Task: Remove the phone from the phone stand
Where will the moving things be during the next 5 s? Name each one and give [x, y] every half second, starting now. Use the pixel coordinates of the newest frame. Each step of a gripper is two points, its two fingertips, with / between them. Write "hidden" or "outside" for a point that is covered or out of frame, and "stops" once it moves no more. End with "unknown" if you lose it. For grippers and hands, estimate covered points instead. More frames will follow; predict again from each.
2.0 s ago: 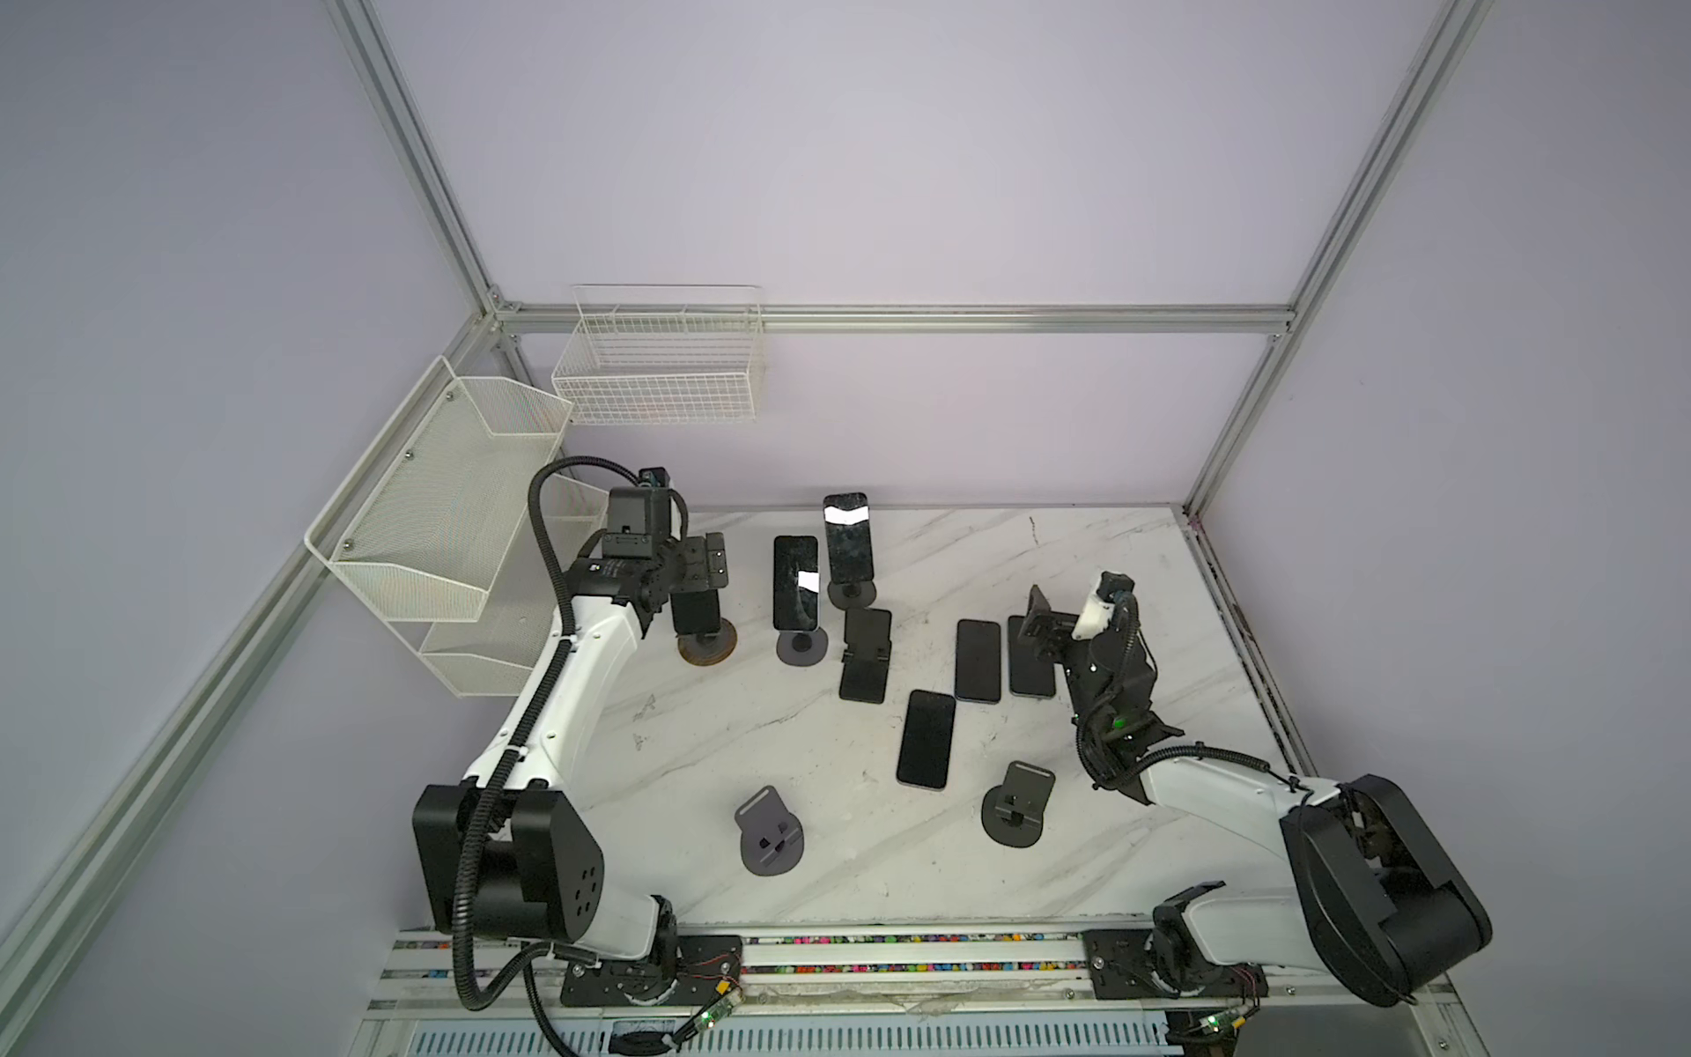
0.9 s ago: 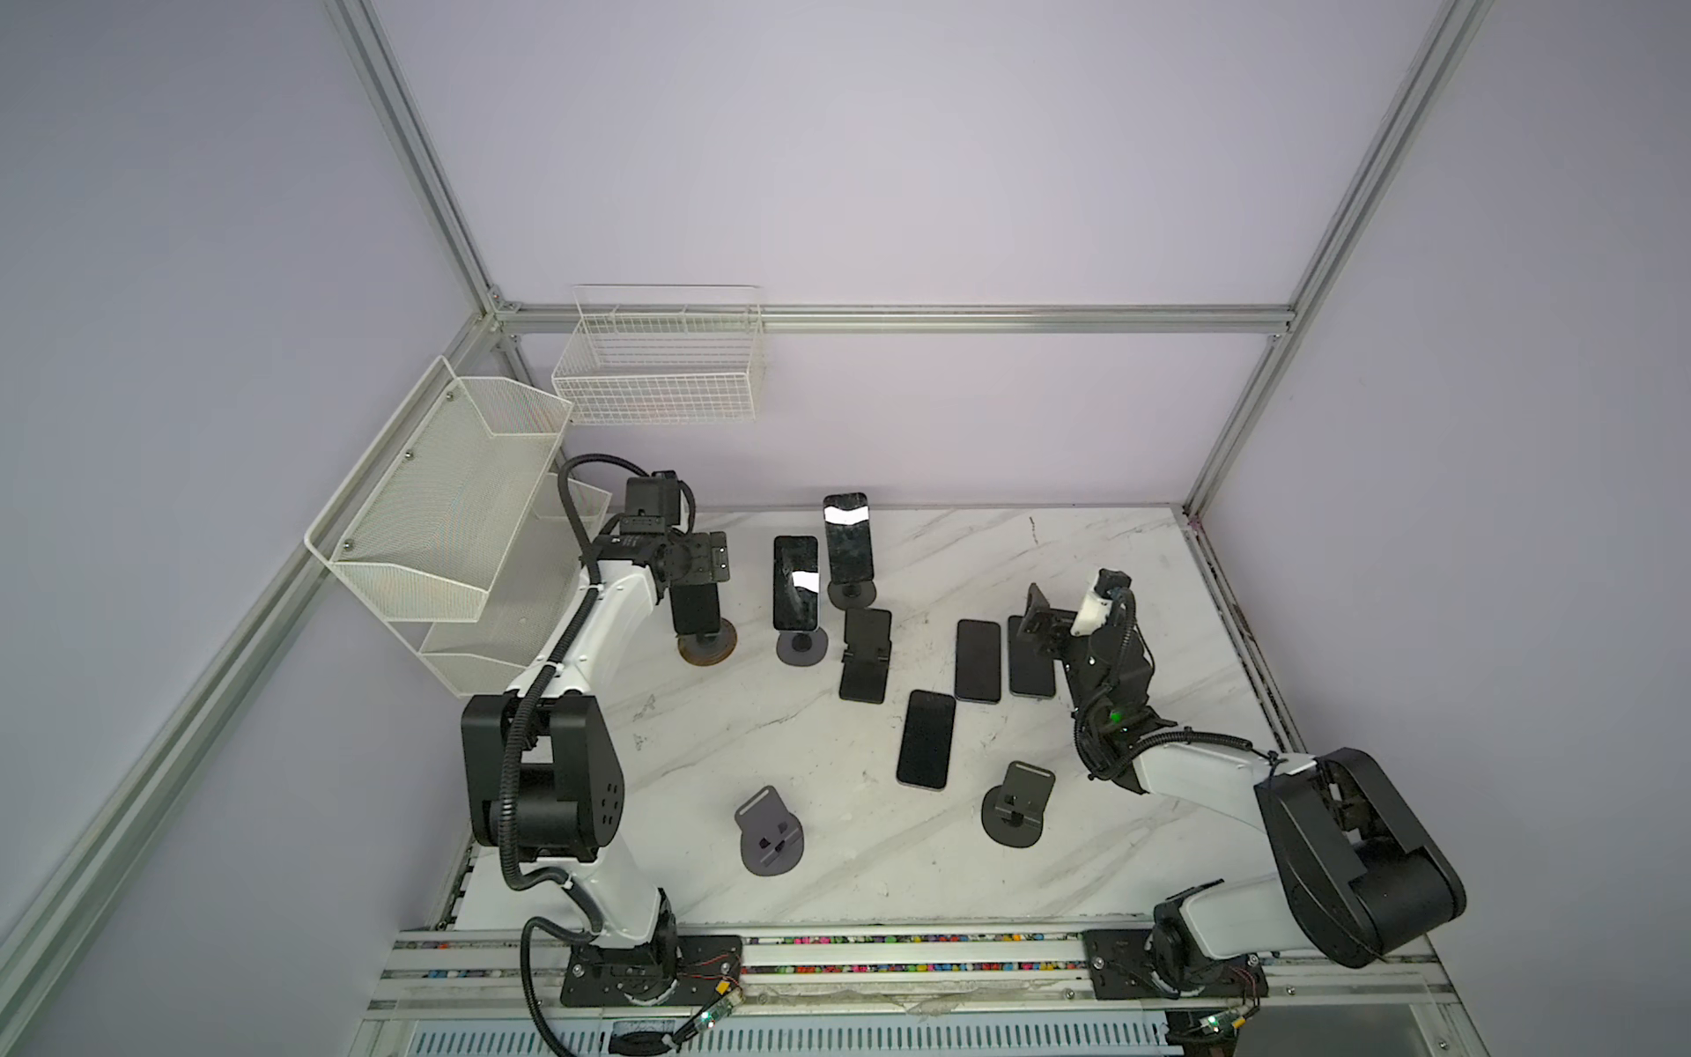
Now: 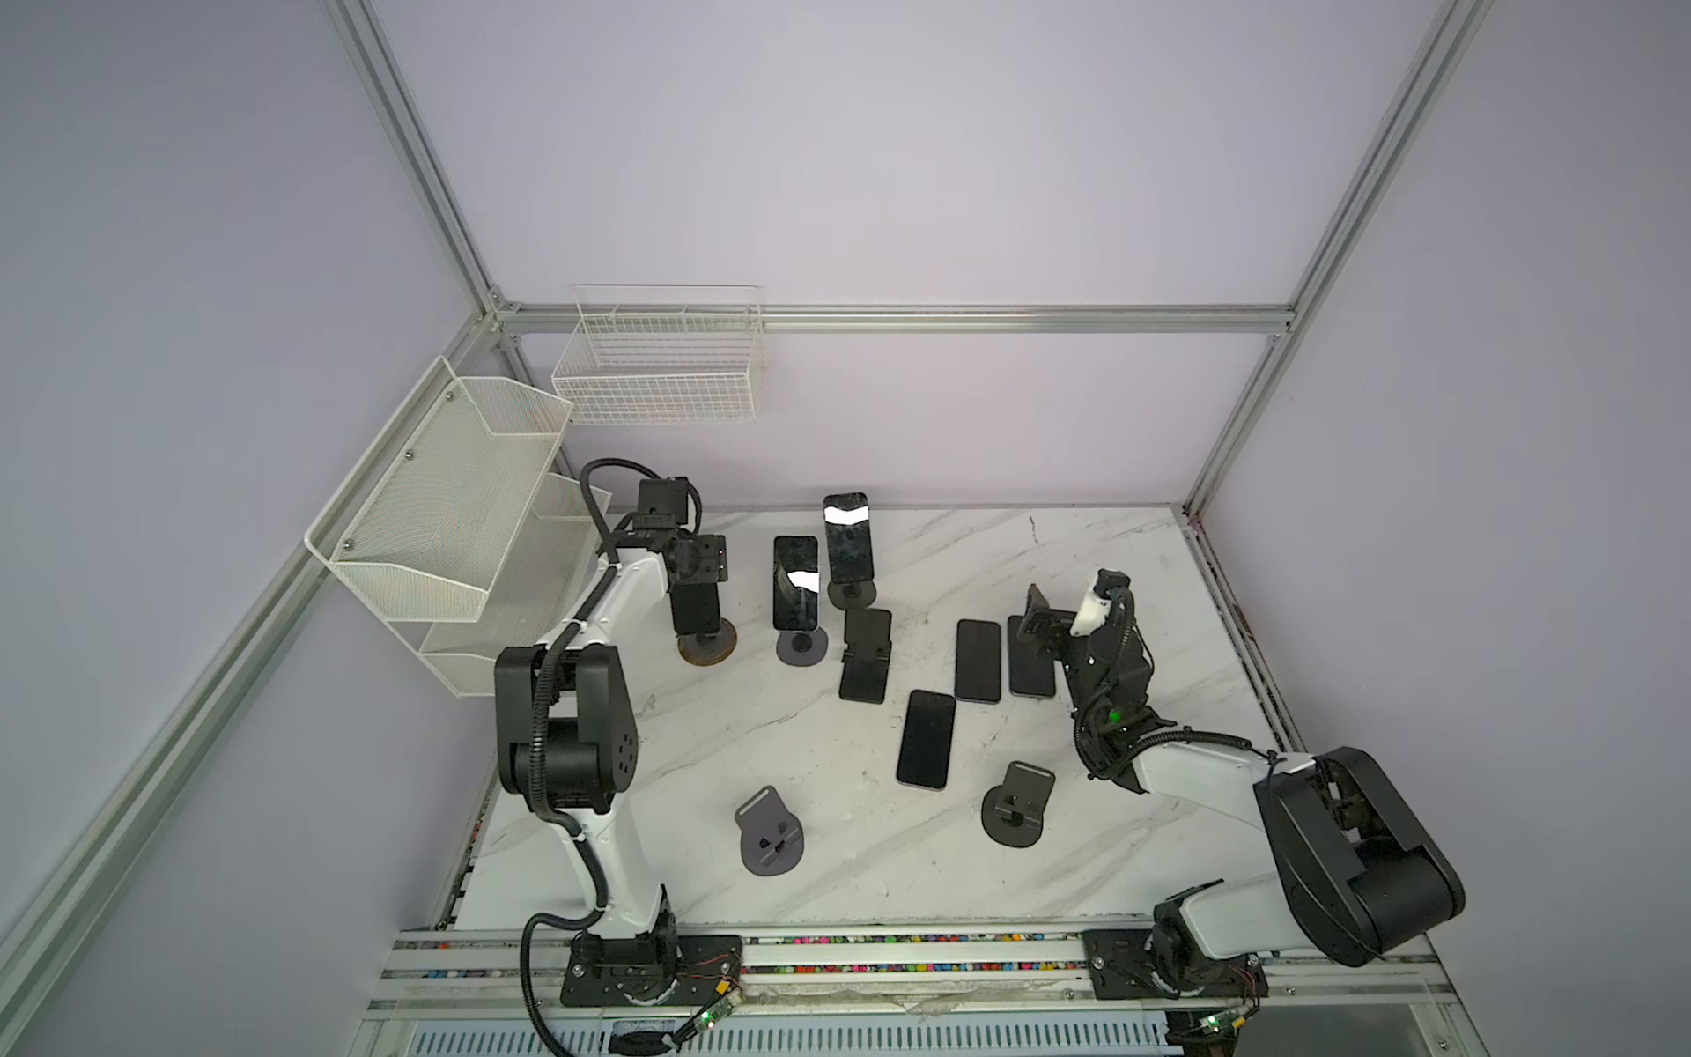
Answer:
black phone: [692, 589] [690, 587] [679, 593] [719, 655] [779, 708] [824, 748] [845, 766] [853, 774] [859, 768] [869, 758] [869, 756]
robot's left gripper: [672, 562]/[719, 559] [668, 560]/[713, 559] [646, 551]/[697, 549] [700, 621]/[750, 622] [763, 677]/[809, 677] [810, 719]/[854, 718] [828, 731]/[874, 733] [839, 740]/[884, 745] [848, 734]/[892, 742] stops

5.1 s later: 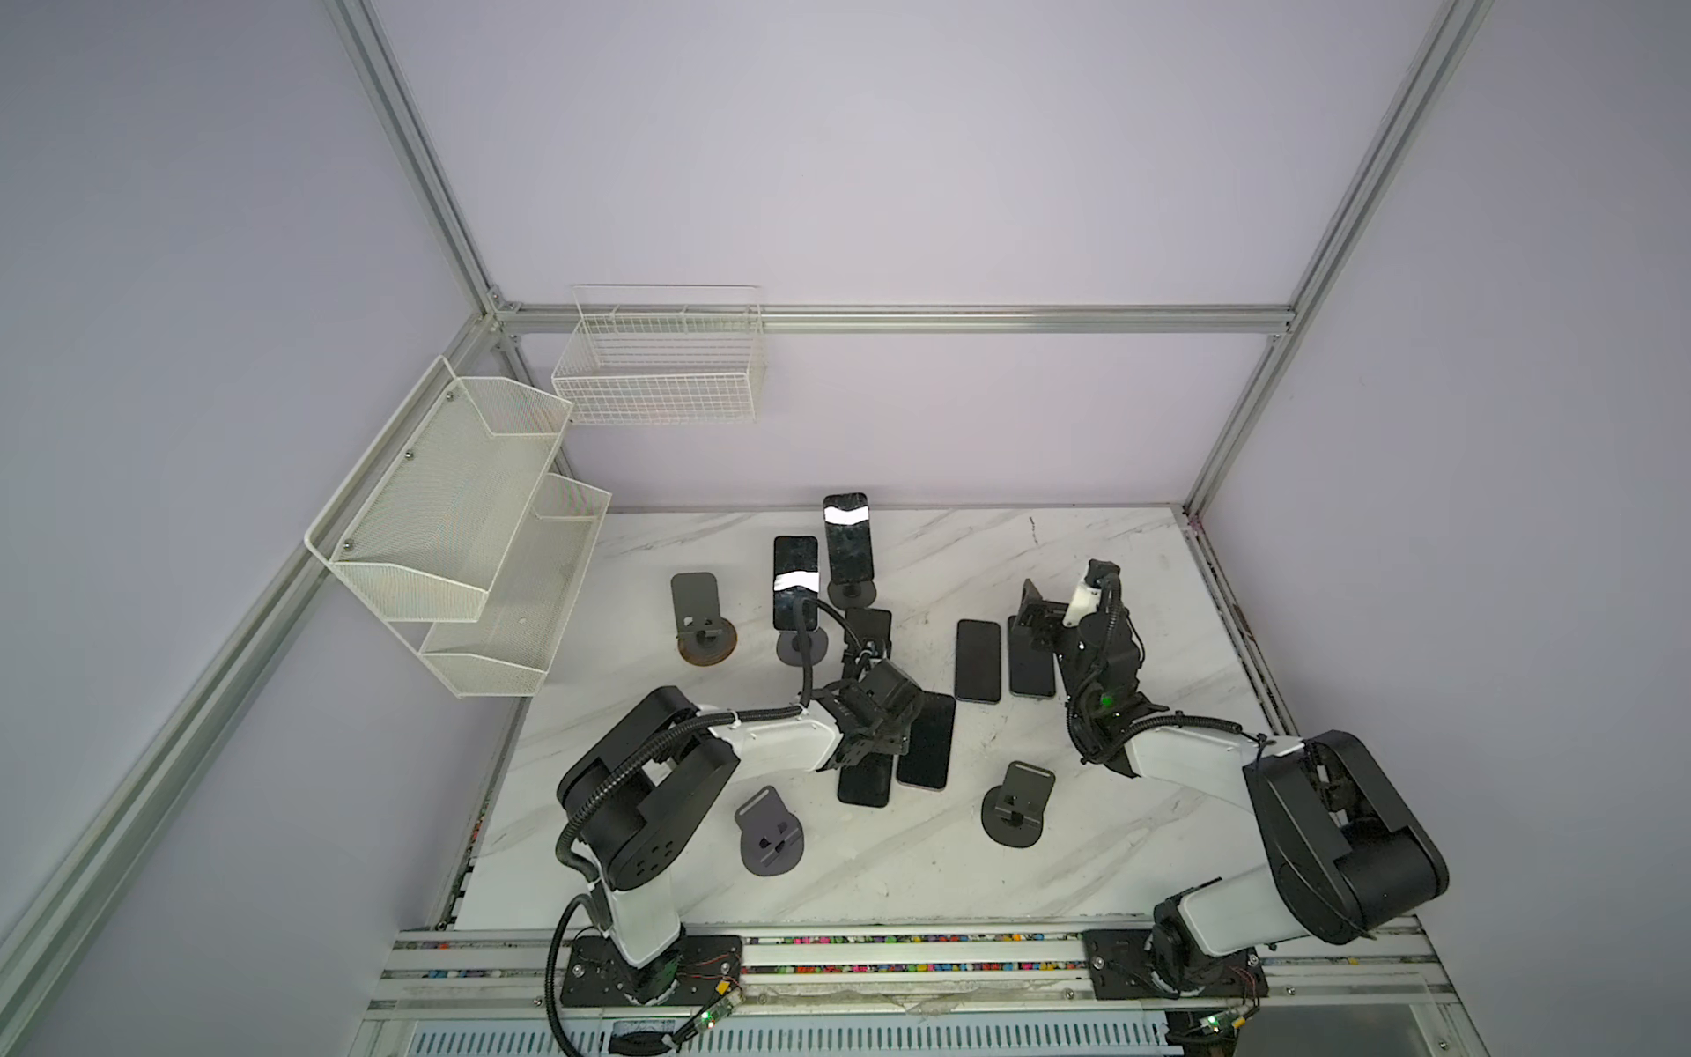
robot's left gripper: [852, 728]/[898, 733] [852, 729]/[898, 733] [852, 738]/[901, 743] [849, 740]/[899, 746] [830, 719]/[887, 731] [806, 608]/[876, 616] [756, 554]/[823, 553] [761, 549]/[822, 547] [765, 547]/[825, 547] [773, 553]/[827, 553] [779, 554]/[821, 554]

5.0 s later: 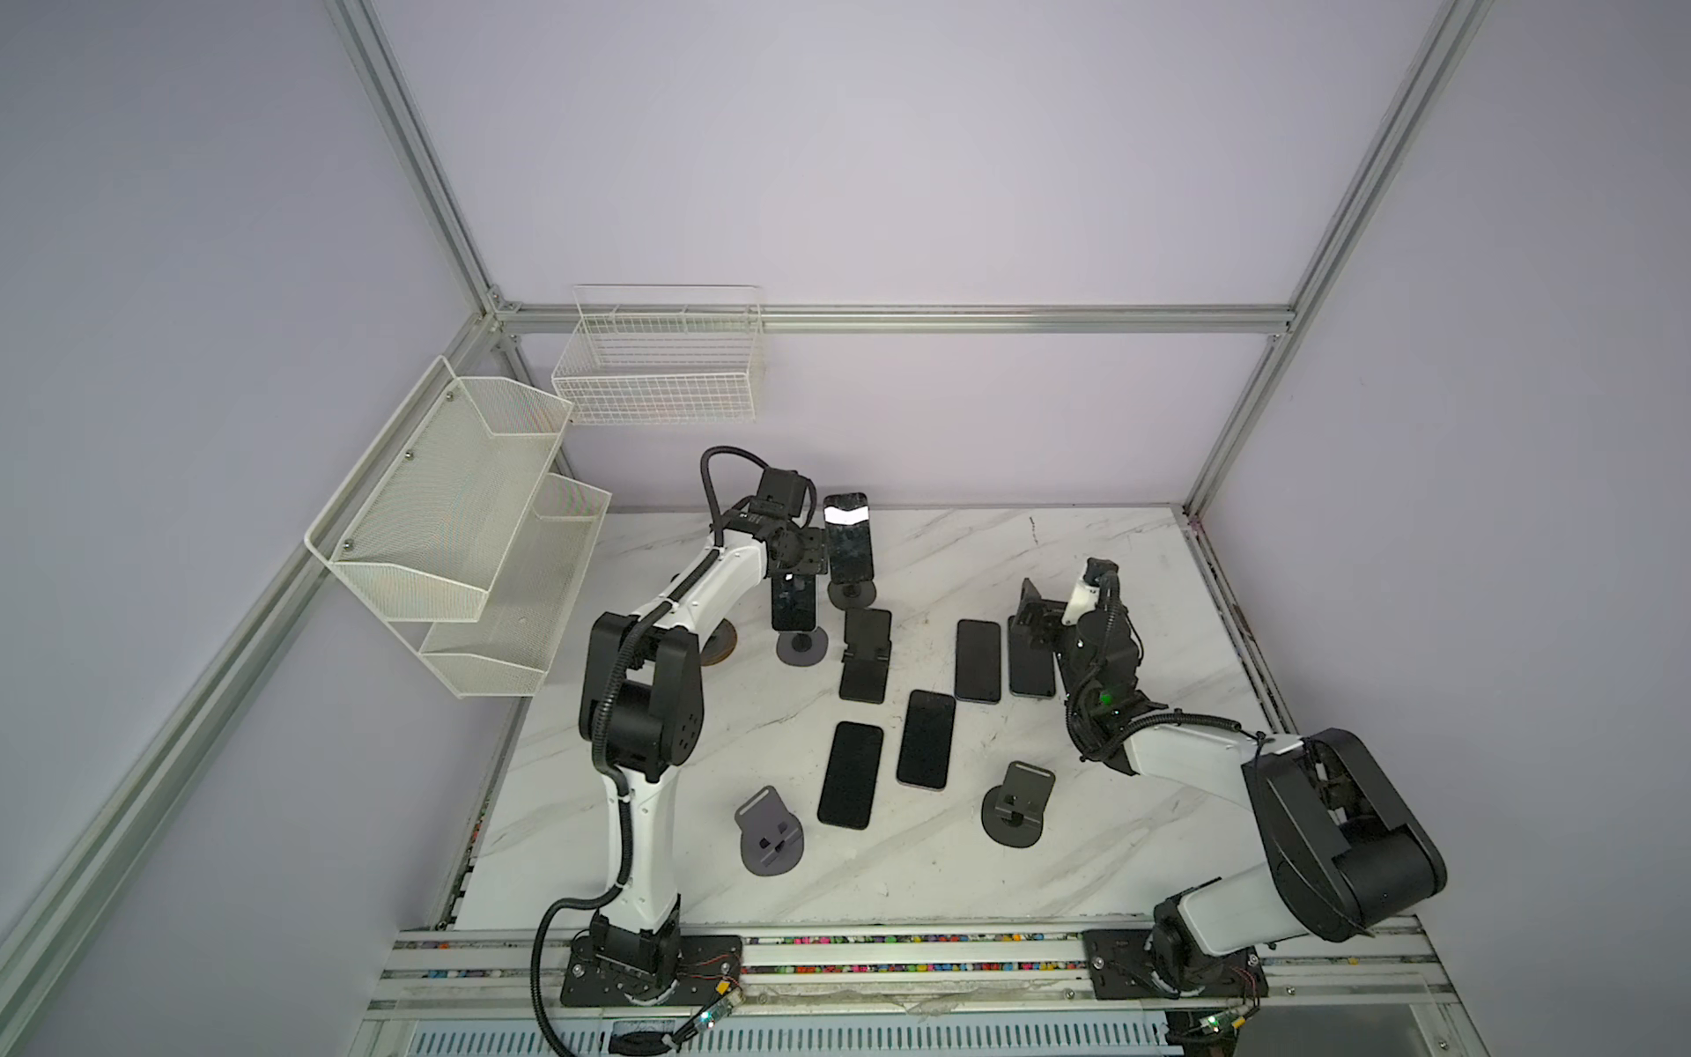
black phone: [793, 584] [785, 575] [771, 597] [775, 680] [788, 714] [795, 726] stops
robot's left gripper: [779, 554]/[821, 554] [770, 523]/[814, 523] [754, 558]/[801, 558] [764, 643]/[811, 644] [776, 673]/[822, 674] [780, 687]/[824, 694] stops

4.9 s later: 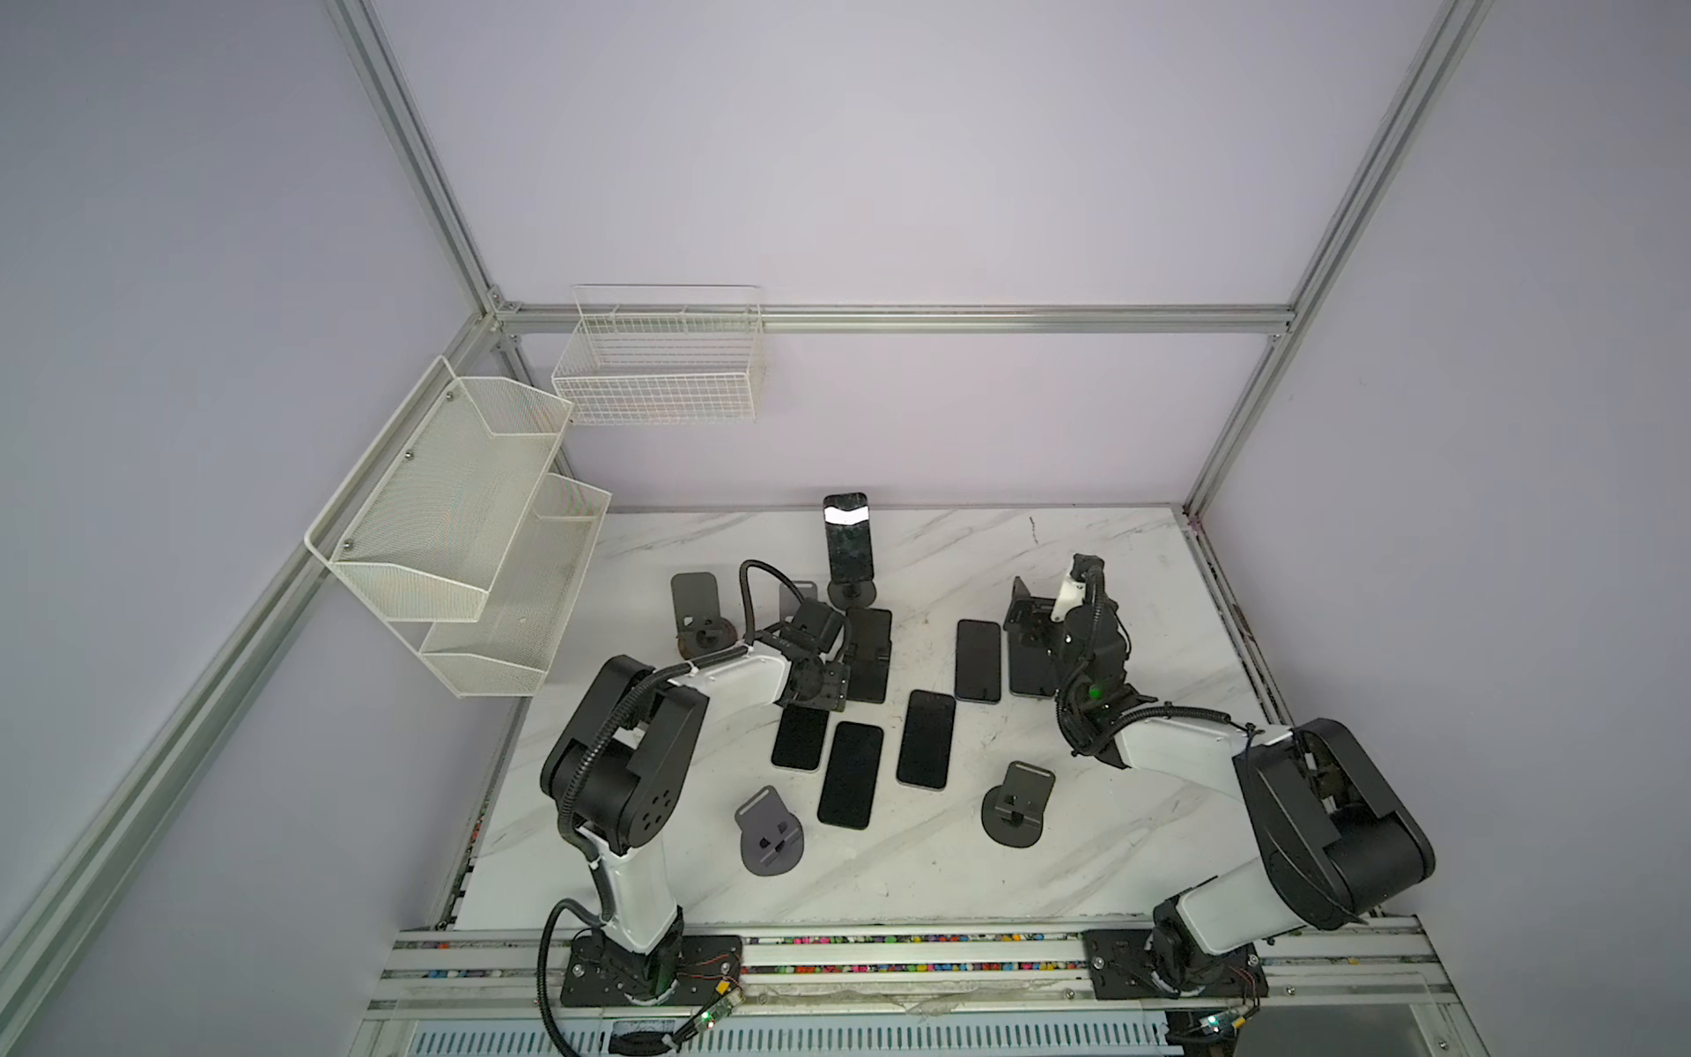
robot's left gripper: [790, 687]/[836, 693] [779, 672]/[830, 677] [765, 627]/[828, 630] [789, 561]/[855, 556] [803, 535]/[865, 528] [811, 512]/[871, 510] [814, 521]/[871, 519] [820, 529]/[873, 529] [830, 528]/[870, 527] [826, 482]/[870, 480] [807, 501]/[856, 500]

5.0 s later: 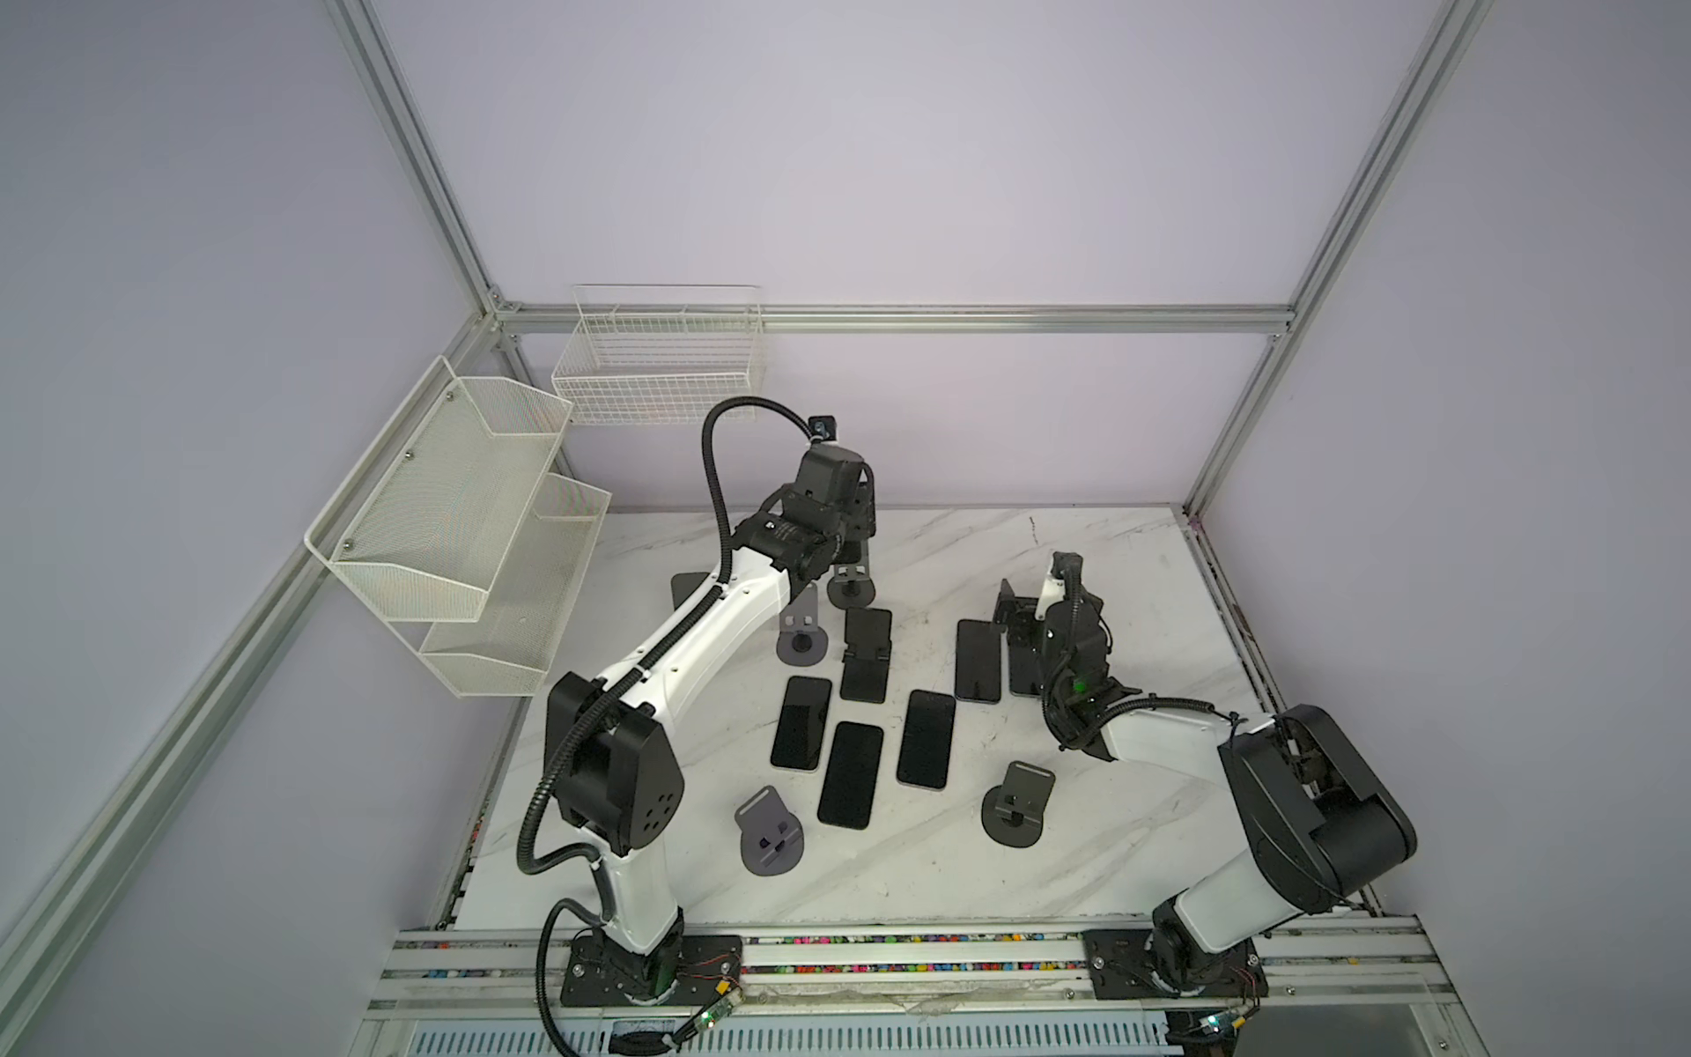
black phone: [838, 518] [776, 600] [735, 659] [732, 688] [730, 704] stops
robot's left gripper: [811, 494]/[860, 493] [738, 577]/[792, 579] [705, 642]/[755, 644] [707, 677]/[753, 682] [711, 697]/[755, 703] [726, 693]/[769, 699] [726, 694]/[771, 698] [726, 694]/[772, 699] [726, 694]/[772, 698] [726, 693]/[772, 698] [707, 681]/[762, 682]

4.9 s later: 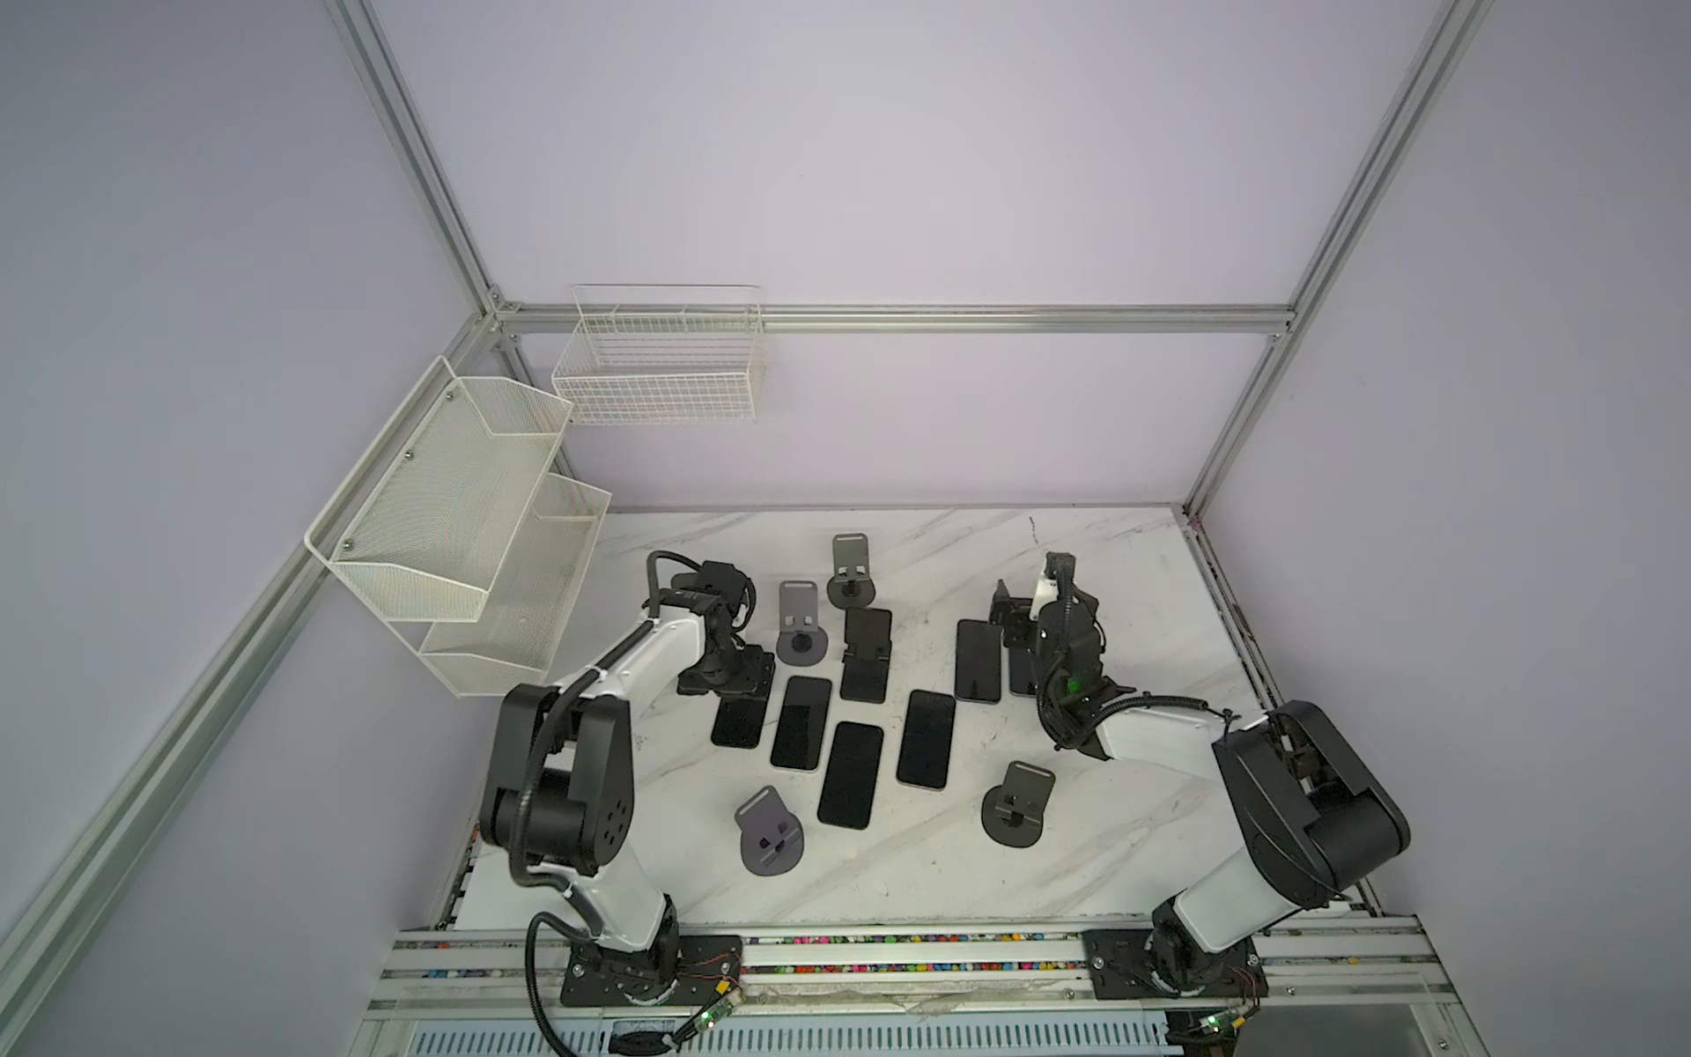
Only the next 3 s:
robot's left gripper: [712, 690]/[765, 692] [661, 631]/[733, 621] [638, 655]/[711, 647] [637, 656]/[704, 653] [635, 647]/[703, 642] [649, 664]/[713, 661] [651, 665]/[715, 662]
robot's right gripper: [999, 583]/[1061, 585] [1013, 580]/[1076, 588] [1033, 580]/[1096, 596] [1053, 619]/[1116, 621] [1087, 604]/[1148, 612] stops

